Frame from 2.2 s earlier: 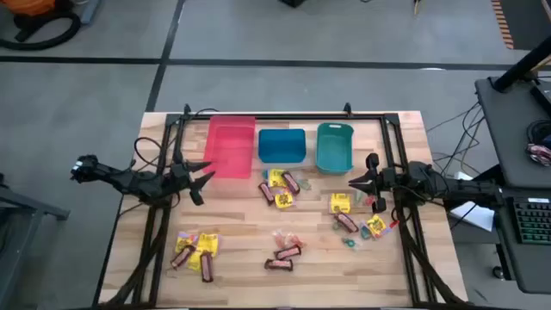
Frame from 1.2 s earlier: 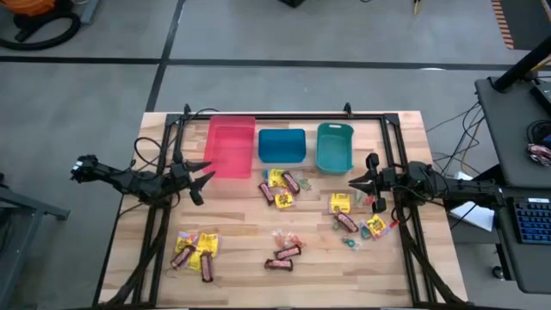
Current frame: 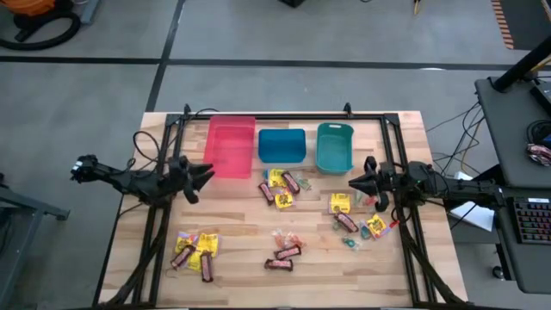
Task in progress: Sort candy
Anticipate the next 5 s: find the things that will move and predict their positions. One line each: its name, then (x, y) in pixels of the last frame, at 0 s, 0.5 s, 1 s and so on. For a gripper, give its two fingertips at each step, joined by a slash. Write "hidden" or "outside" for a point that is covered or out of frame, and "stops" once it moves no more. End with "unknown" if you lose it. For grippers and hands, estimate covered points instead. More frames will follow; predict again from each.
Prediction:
robot's left gripper: (213, 166)/(215, 171) (218, 177)/(218, 183) (223, 180)/(222, 186) (225, 180)/(225, 187) (220, 168)/(221, 176) (212, 161)/(214, 170) (206, 157)/(209, 166) stops
robot's right gripper: (347, 186)/(347, 185) (349, 182)/(349, 182) (348, 171)/(348, 171) (348, 184)/(348, 184) (352, 192)/(352, 192) (344, 200)/(344, 199) (342, 203)/(342, 201) (354, 199)/(363, 196) (354, 200)/(358, 198) (348, 198)/(349, 198) (308, 171)/(309, 171)

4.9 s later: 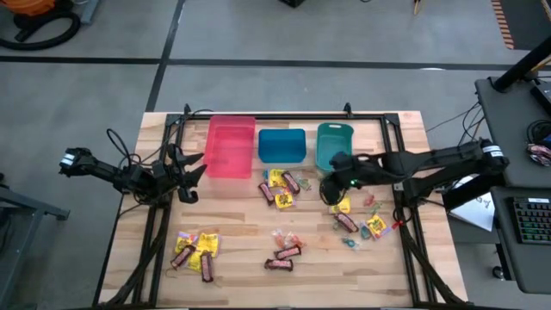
green wrapped hard candy: hidden (266, 151) (252, 148) (237, 154) (233, 168) stops
robot's left gripper: (205, 156)/(207, 165) (205, 156)/(207, 165) (204, 152)/(207, 160) (205, 153)/(207, 161) (207, 154)/(209, 162) (220, 164)/(222, 172) (237, 169)/(240, 178) (216, 196)/(220, 204) (209, 232)/(215, 238) stops
robot's right gripper: (319, 178)/(319, 178) (275, 157)/(275, 157) (251, 147)/(251, 147) (239, 152)/(239, 151) (246, 159)/(249, 151) (282, 188)/(283, 181) (309, 215)/(310, 210) (337, 230)/(339, 226) (334, 228)/(337, 220) stops

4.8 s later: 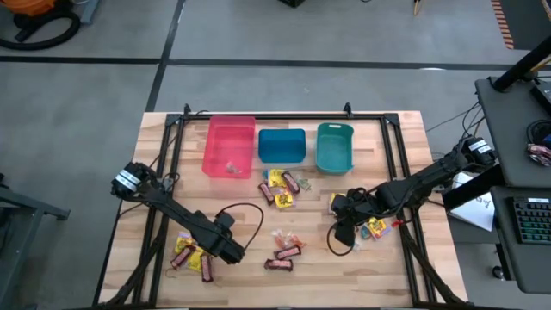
yellow candy packet: hidden hidden hidden (239, 211) (270, 153) (275, 142) (283, 148) stops
robot's left gripper: (208, 231)/(217, 239) (213, 233)/(218, 239) (221, 232)/(221, 232) (248, 202)/(248, 202) (276, 147)/(276, 147) (279, 133)/(279, 133) (276, 133)/(279, 136) (278, 134)/(282, 140) (283, 155)/(285, 161) (268, 164)/(270, 171) (262, 167)/(264, 173)
robot's right gripper: (334, 228)/(337, 218) (333, 228)/(336, 219) (333, 228)/(336, 219) (331, 224)/(334, 215) (323, 209)/(326, 199) (322, 205)/(326, 195) (322, 203)/(326, 194) (329, 207)/(333, 199) (348, 223)/(353, 215) stops

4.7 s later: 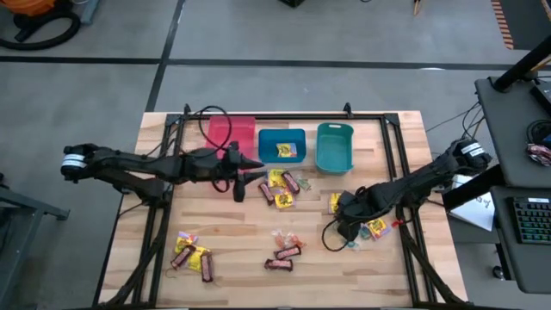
brown Tootsie Roll: hidden hidden hidden (332, 197) hidden hidden hidden hidden hidden (333, 138) (333, 138)
robot's left gripper: (264, 166)/(265, 172) (263, 169)/(264, 176) (263, 172)/(264, 178) (266, 172)/(267, 178) (268, 178)/(269, 184) (267, 188)/(267, 195) (266, 189)/(266, 196) (265, 190)/(266, 196) (270, 194)/(270, 201) (279, 198)/(278, 208) (283, 198)/(281, 213)
robot's right gripper: (349, 225)/(354, 217) (350, 226)/(352, 221) (350, 225)/(350, 224) (337, 200)/(338, 199) (329, 161)/(330, 160) (335, 146)/(335, 145) (335, 141)/(335, 139) (334, 142)/(334, 137) (333, 148)/(335, 142) (330, 171)/(332, 165) (329, 182)/(330, 176)

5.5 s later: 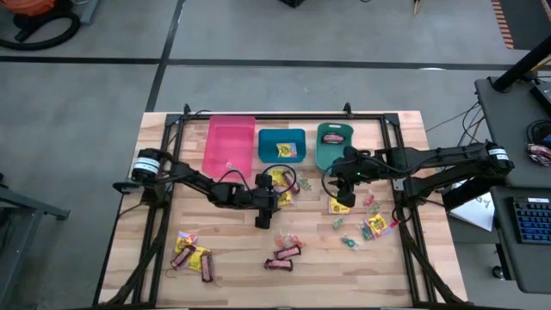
yellow candy packet: (283, 198) (285, 199) (288, 199) (292, 199) (293, 198) (293, 191) (290, 173) (287, 155) (284, 145) stops
robot's left gripper: (281, 196)/(280, 208) (280, 199)/(280, 206) (280, 205)/(280, 205) (285, 203)/(285, 203) (287, 202)/(287, 202) (288, 201)/(288, 201) (284, 194)/(284, 197) (264, 170)/(265, 173) (258, 170)/(259, 173) (258, 171)/(258, 174) (255, 175)/(256, 177)
robot's right gripper: (329, 183)/(330, 177) (329, 182)/(329, 177) (328, 184)/(329, 179) (317, 197)/(316, 191) (305, 206)/(303, 194) (299, 201)/(299, 199) (297, 194)/(297, 194) (290, 150)/(290, 150) (291, 137)/(291, 137) (292, 135)/(292, 135) (296, 143)/(296, 143)

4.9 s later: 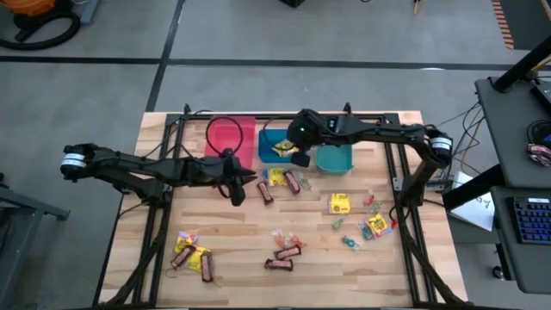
green wrapped hard candy: (337, 224) (337, 224) (337, 224) (337, 224) (337, 224) (337, 224) hidden hidden hidden (288, 195) (287, 191)
robot's left gripper: (256, 174)/(256, 176) (252, 190)/(252, 193) (237, 227)/(238, 228) (227, 240)/(228, 241) (226, 230)/(227, 231) (237, 207)/(239, 209) (247, 197)/(249, 206) (253, 196)/(254, 206) (268, 202)/(270, 214) (277, 195)/(281, 207) (282, 192)/(286, 204)
robot's right gripper: (293, 140)/(293, 140) (313, 158)/(313, 158) (330, 168)/(330, 168) (340, 189)/(340, 189) (351, 213)/(350, 212) (342, 222)/(339, 211) (341, 224)/(338, 215) (339, 223)/(339, 221) (315, 214)/(315, 214) (290, 194)/(290, 194) (290, 187)/(290, 187)

